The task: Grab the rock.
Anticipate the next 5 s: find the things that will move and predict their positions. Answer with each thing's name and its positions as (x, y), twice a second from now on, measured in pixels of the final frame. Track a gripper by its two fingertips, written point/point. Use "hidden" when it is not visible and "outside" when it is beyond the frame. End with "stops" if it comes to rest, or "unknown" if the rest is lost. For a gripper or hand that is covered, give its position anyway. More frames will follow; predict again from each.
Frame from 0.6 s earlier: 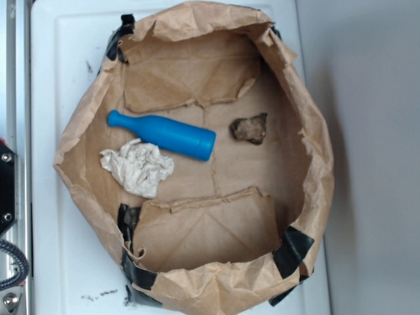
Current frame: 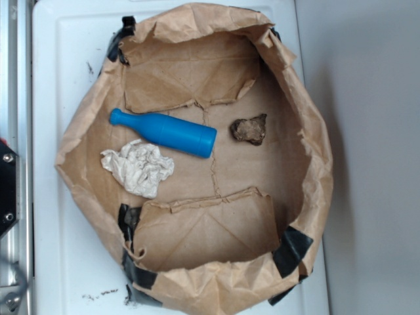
black robot gripper: outside outside (161, 199)/(156, 161) (179, 193)/(173, 156) (210, 184)/(202, 148) (234, 159)/(225, 125) (257, 134)/(249, 101) (259, 146)/(253, 113) (266, 158)/(260, 124) (275, 164)/(270, 131) (269, 162)/(266, 129)

